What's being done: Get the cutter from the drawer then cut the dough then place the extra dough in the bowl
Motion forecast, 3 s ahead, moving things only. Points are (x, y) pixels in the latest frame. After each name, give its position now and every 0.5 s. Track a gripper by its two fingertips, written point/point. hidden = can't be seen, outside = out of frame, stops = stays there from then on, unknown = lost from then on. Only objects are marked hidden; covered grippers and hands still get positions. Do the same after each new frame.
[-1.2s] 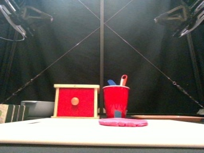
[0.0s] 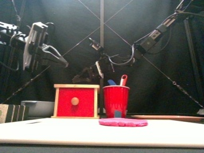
left gripper: (68, 64)/(66, 66) (72, 81)/(70, 83) (70, 86)/(69, 88) (75, 89)/(68, 96) (78, 92)/(66, 103) (81, 98)/(70, 108) (82, 102)/(75, 108)

